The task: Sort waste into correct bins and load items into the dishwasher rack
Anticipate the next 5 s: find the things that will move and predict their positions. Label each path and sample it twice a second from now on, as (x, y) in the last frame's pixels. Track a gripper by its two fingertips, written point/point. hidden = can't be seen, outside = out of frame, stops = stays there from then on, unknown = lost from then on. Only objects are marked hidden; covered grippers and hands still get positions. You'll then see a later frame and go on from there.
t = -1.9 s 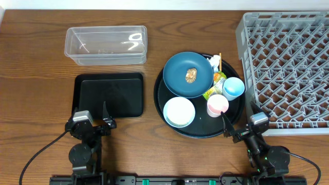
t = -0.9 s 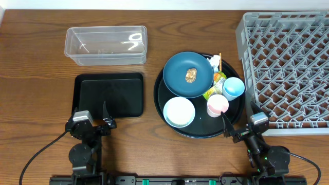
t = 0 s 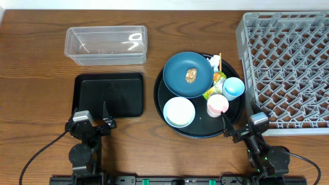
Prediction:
left gripper: (76, 107)/(105, 102) (76, 107)/(105, 102) (96, 107)/(119, 107) (117, 107)/(134, 110) (123, 105)/(137, 106) (139, 104)/(146, 109) (158, 104)/(165, 115) (178, 105)/(184, 120) (184, 112)/(195, 123) (186, 115)/(200, 125) (187, 115)/(198, 124)

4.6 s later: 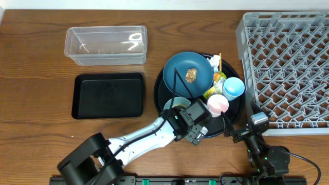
light blue bowl: (179, 112) (179, 112) (178, 111) (176, 110) (173, 109) (169, 103) (152, 91) (135, 83) (128, 81) stops
white rice: (179, 112) (179, 112) (178, 111) (176, 111) (173, 110) (169, 104) (153, 92) hidden hidden (120, 90) (120, 95)
left gripper: (187, 115)/(200, 125) (187, 115)/(197, 124) (187, 116)/(194, 122) (187, 116)/(191, 119) (185, 115)/(188, 117) (181, 106)/(184, 109) (163, 93)/(167, 96) (142, 81)/(145, 84) (132, 78)/(134, 80) (127, 76)/(127, 79) (128, 77)/(128, 80)

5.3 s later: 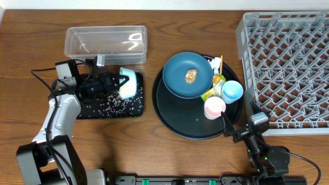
light blue bowl: (128, 83) (124, 84) (120, 85) (118, 83) (117, 84) (117, 85) (116, 85) (115, 84) (114, 84) (113, 83) (122, 86)
white rice: (119, 98) (115, 100) stops
left gripper: (129, 77)/(129, 80) (123, 77)/(123, 79) (117, 76)/(117, 79) (115, 75)/(115, 78) (114, 76)/(114, 78) (113, 76)/(113, 79) (112, 76)/(112, 79) (111, 76)/(111, 79) (108, 76)/(108, 78) (107, 75)/(106, 78) (118, 78)/(118, 81)

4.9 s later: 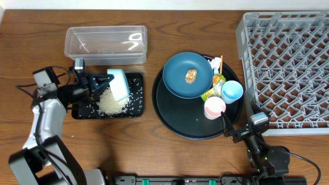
light blue bowl: (119, 84) (137, 94) (156, 103) (169, 107) (174, 110) (179, 117) (184, 117) stops
left gripper: (114, 76)/(113, 79) (136, 88)/(136, 91) (158, 100)/(159, 104) (172, 106)/(174, 110) (178, 108)/(180, 112) (178, 108)/(182, 115) (176, 105)/(183, 114) (174, 98)/(181, 107) (172, 89)/(178, 100) (174, 88)/(180, 99) (175, 89)/(181, 100)

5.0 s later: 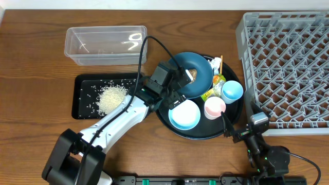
left gripper: (175, 89)/(181, 100) (166, 79)/(169, 91) (113, 75)/(118, 91) (110, 78)/(116, 96) (107, 76)/(113, 94) (99, 75)/(107, 93) (93, 77)/(102, 95) (91, 81)/(101, 99) stops
right gripper: (222, 112)/(252, 103) (222, 112)/(252, 103) (222, 112)/(252, 103) (214, 124)/(235, 108) (214, 129)/(228, 111) (208, 123)/(219, 108) (179, 125)/(173, 110) (172, 122)/(172, 109) (167, 123)/(175, 114) (169, 122)/(176, 116) (170, 121)/(175, 117)

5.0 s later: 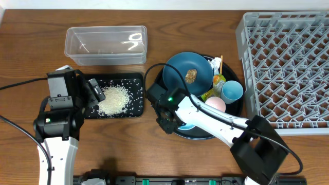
light blue bowl: (185, 115) (185, 115) (183, 114) (182, 113) (215, 91) (256, 63) (294, 36) (288, 29) (289, 39) (290, 36) (291, 33)
right gripper: (170, 121)/(175, 117) (171, 120)/(174, 118) (170, 119)/(173, 117) (169, 118)/(172, 116) (205, 94)/(207, 92) (250, 64)/(252, 62) (291, 36)/(293, 33) (293, 29)/(295, 27) (294, 37)/(296, 34) (294, 35)/(296, 32) (295, 33)/(297, 30)

